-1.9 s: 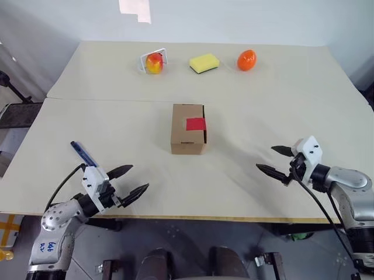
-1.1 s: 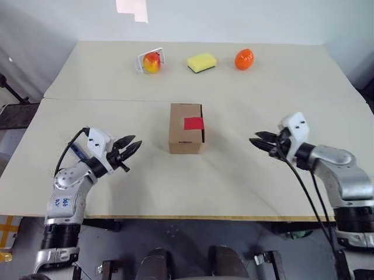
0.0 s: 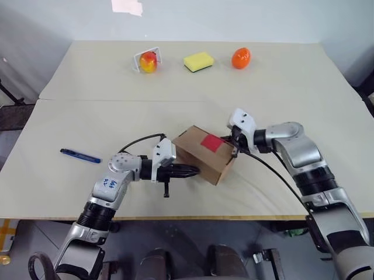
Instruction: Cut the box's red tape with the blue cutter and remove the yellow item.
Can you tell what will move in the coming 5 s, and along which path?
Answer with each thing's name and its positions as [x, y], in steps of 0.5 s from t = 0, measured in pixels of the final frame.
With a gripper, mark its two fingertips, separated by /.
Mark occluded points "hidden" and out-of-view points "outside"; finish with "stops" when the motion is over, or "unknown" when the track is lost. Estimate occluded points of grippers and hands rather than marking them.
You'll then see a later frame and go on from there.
cardboard box with red tape: [204, 155] [210, 158] [216, 158] stops
blue cutter: [81, 156] [83, 155] [90, 151] [92, 149] [87, 151] [85, 153] [90, 150] [91, 150] hidden hidden hidden
left gripper: [199, 170]/[199, 172] [172, 152]/[172, 154] [181, 129]/[182, 130] [193, 129]/[195, 132] [152, 100]/[162, 108] [64, 121]/[97, 124] [10, 181]/[48, 164] [55, 177]/[85, 167] [79, 171]/[102, 155] [82, 164]/[102, 148] [80, 164]/[99, 148]
right gripper: [221, 138]/[221, 139] [248, 120]/[247, 121] [256, 162]/[256, 164] [250, 166]/[249, 170] [270, 138]/[266, 150] [252, 116]/[245, 137] [248, 116]/[243, 135] [245, 115]/[240, 135] [247, 120]/[241, 140] stops

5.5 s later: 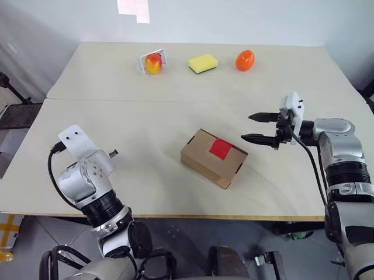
blue cutter: hidden hidden hidden hidden hidden [87, 159] [92, 158] [94, 157] [95, 157] [114, 164] [143, 181]
left gripper: [79, 164]/[96, 149] [79, 161]/[89, 152] [78, 160]/[83, 156] [79, 164]/[82, 162] [81, 168]/[85, 167] [84, 170]/[88, 170] [88, 168]/[93, 168] [91, 167]/[96, 168] [92, 167]/[96, 168] [110, 173]/[112, 176] [133, 184]/[134, 188]
right gripper: [248, 117]/[241, 136] [248, 118]/[240, 137] [248, 118]/[240, 137] [247, 117]/[239, 136] [243, 113]/[236, 134] [242, 111]/[234, 133] [243, 110]/[236, 132] [244, 110]/[237, 132] [245, 110]/[237, 132] [242, 106]/[235, 131] [199, 142]/[202, 170]

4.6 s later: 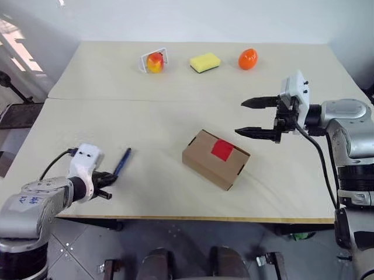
cardboard box with red tape: [216, 159] [214, 159] [212, 158] stops
blue cutter: [119, 166] [149, 185] [151, 188] [151, 191] [150, 192] [151, 191] [148, 171] [160, 134] [166, 129] stops
left gripper: [115, 175]/[116, 178] [138, 186]/[139, 191] [141, 188]/[142, 192] [140, 190]/[141, 195] [140, 191]/[141, 196] [142, 191]/[144, 196] [137, 174]/[139, 179] [149, 136]/[152, 142] [154, 134]/[157, 139] stops
right gripper: [241, 104]/[234, 131] [188, 151]/[194, 180] [171, 177]/[174, 194] [167, 183]/[172, 197] [160, 186]/[165, 198] [155, 188]/[159, 195] [175, 157]/[176, 165] [178, 114]/[167, 129] [171, 123]/[159, 141] [162, 128]/[161, 133] [164, 125]/[163, 131]

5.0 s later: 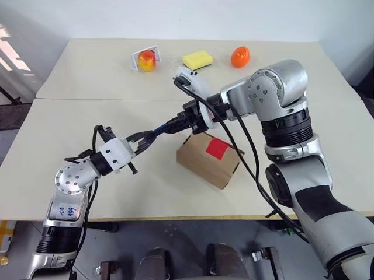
cardboard box with red tape: [210, 158] [206, 158] [212, 158] [214, 158] [217, 159] [217, 159] [217, 159] [219, 159] stops
blue cutter: [167, 127] [172, 114] [198, 100] [227, 99] [237, 116] [231, 125] [236, 130] [241, 133] [249, 136] [264, 129] [284, 116]
left gripper: [153, 131]/[157, 137] [92, 111]/[117, 127] [157, 156]/[171, 173] [197, 138]/[204, 148] [206, 146]/[207, 149] [206, 150]/[206, 152] [205, 150]/[205, 152] [207, 149]/[207, 151] [209, 149]/[209, 152] stops
right gripper: [164, 125]/[163, 131] [176, 110]/[176, 115] [202, 98]/[202, 102] [231, 97]/[231, 102] [241, 114]/[240, 119] [235, 123]/[233, 128] [239, 128]/[236, 134] [245, 131]/[242, 136] [253, 135]/[252, 140] [268, 128]/[266, 134] [288, 116]/[285, 122]

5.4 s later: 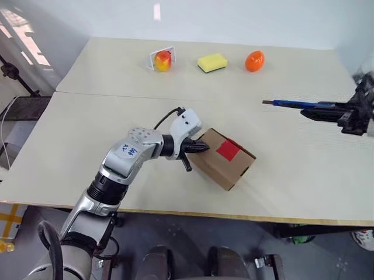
cardboard box with red tape: [221, 159] [221, 158] [220, 158] [217, 159] [211, 162] [207, 168] [207, 169] stops
blue cutter: [300, 105] [292, 141] [293, 151] hidden hidden [290, 149] [294, 152] hidden hidden hidden [293, 152]
left gripper: [209, 146]/[209, 148] [188, 150]/[188, 153] [195, 164]/[195, 166] [195, 159]/[195, 161] [193, 149]/[193, 151] [188, 155]/[188, 156] [180, 139]/[181, 141] [189, 144]/[189, 145] [198, 148]/[198, 149] [205, 151]/[205, 153] [204, 152]/[204, 154]
right gripper: [304, 106]/[300, 112] [298, 148]/[295, 151] [281, 128]/[268, 142] [254, 137]/[246, 147] [231, 155]/[231, 158] [227, 162]/[227, 164] [240, 141]/[240, 143] [241, 150]/[240, 152] [242, 159]/[241, 161] [248, 166]/[246, 167] [233, 159]/[232, 161]

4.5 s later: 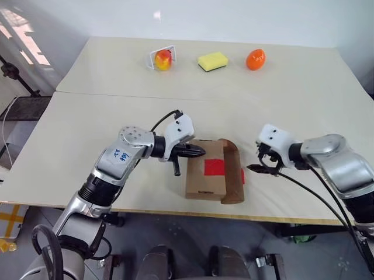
cardboard box with red tape: [210, 170] [210, 170] [205, 170] [207, 169] [212, 166] [217, 165] [222, 164] [224, 164] [224, 164] [224, 163] [213, 164]
yellow mango: hidden hidden hidden hidden hidden hidden [217, 170] [216, 170] [214, 170] [212, 169] [191, 168]
left gripper: [205, 151]/[205, 153] [204, 152]/[204, 154] [204, 152]/[204, 155] [201, 153]/[201, 155] [200, 148]/[200, 150] [199, 139]/[199, 141] [198, 131]/[198, 132] [203, 134]/[204, 136] [196, 143]/[197, 145] [190, 151]/[191, 153] [168, 162]/[169, 164]
right gripper: [248, 166]/[246, 167] [233, 159]/[232, 161] [218, 152]/[218, 155] [221, 153]/[221, 156] [227, 148]/[227, 151] [230, 141]/[231, 144] [233, 135]/[234, 138] [236, 132]/[237, 136] [242, 134]/[242, 138] [247, 135]/[247, 140] [240, 136]/[240, 140]

